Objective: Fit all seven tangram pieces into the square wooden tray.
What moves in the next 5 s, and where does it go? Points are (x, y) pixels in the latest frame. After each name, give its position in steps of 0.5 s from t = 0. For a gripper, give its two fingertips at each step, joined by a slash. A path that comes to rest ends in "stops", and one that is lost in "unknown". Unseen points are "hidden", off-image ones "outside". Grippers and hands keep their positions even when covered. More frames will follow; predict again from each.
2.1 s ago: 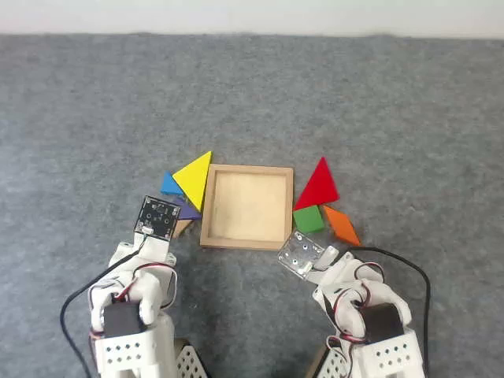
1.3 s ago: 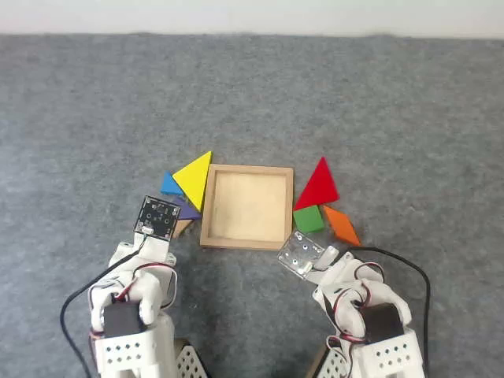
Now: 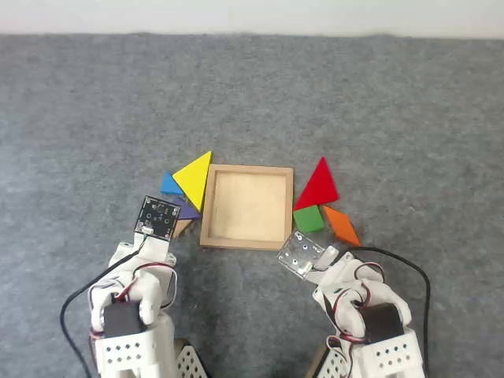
left gripper: (151, 235)/(157, 236) (151, 235)/(157, 236) (149, 223)/(155, 224) (155, 227)/(161, 230) (155, 233)/(161, 236) (150, 235)/(155, 237) stops
right gripper: (313, 266)/(317, 261) (306, 272)/(310, 266) (340, 210)/(352, 205) (340, 161)/(360, 160) (318, 174)/(340, 177) (312, 177)/(333, 182) (309, 178)/(331, 184) (310, 177)/(333, 185) (309, 185)/(332, 191) stops

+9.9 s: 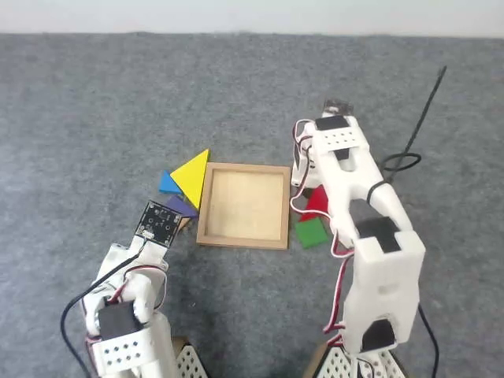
large red triangle: (323, 198) (324, 198) (324, 198) (324, 198) (324, 199) (324, 200) (324, 201) (324, 203) (324, 203) (331, 206) (343, 209)
green square: (311, 232) (311, 232) (311, 232) (311, 232) (311, 233) (311, 235) (312, 236) (313, 237) (314, 238) (315, 240) (316, 243)
right gripper: (310, 194)/(339, 198) (312, 187)/(343, 192) (309, 190)/(340, 196) (309, 191)/(340, 197) (309, 195)/(341, 200) (309, 196)/(341, 202) (308, 198)/(341, 203) (308, 199)/(341, 204) (308, 200)/(341, 205) (310, 195)/(345, 200) (321, 193)/(357, 197)

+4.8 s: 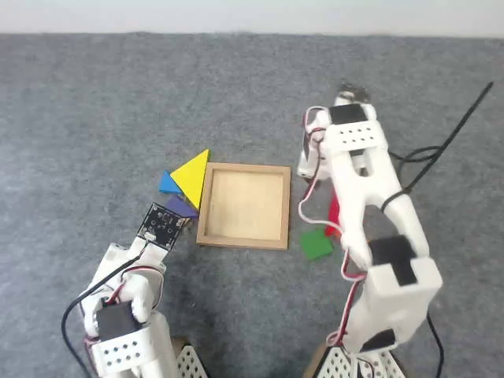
right gripper: (314, 187)/(351, 193) (331, 203)/(365, 204) (327, 208)/(362, 211) (325, 212)/(360, 216) (327, 214)/(361, 217) (328, 214)/(361, 215) (328, 214)/(361, 212) (328, 213)/(361, 209) (328, 213)/(361, 209) (329, 217)/(361, 211) (330, 217)/(361, 209)

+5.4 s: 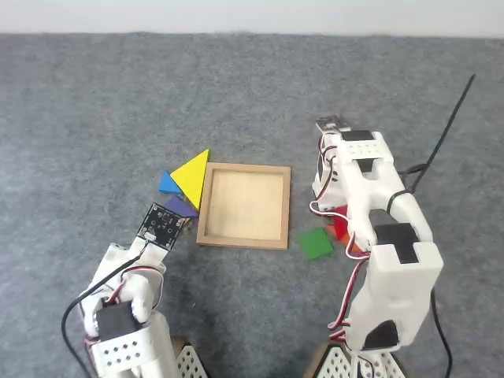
large red triangle: (348, 211) (348, 210) (347, 211) (347, 210) (346, 209) (345, 209) (343, 209) stops
right gripper: (332, 217)/(361, 205) (332, 213)/(361, 200) (330, 216)/(360, 206) (329, 214)/(360, 206) (328, 212)/(360, 204) (331, 209)/(363, 202) (334, 202)/(365, 197) (320, 205)/(353, 201) (321, 202)/(354, 202) (322, 205)/(355, 205) (324, 208)/(356, 206)

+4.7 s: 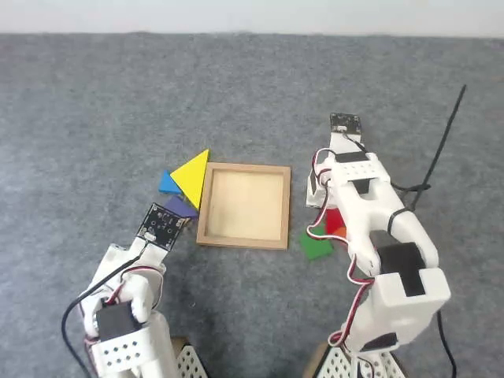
right gripper: (323, 207)/(355, 207) (325, 208)/(356, 205) (323, 209)/(355, 204) (322, 209)/(354, 205) (322, 210)/(355, 206) (322, 211)/(355, 208) (322, 211)/(355, 208) (325, 202)/(357, 200) (321, 213)/(352, 210) (324, 213)/(353, 208) (328, 207)/(351, 197)

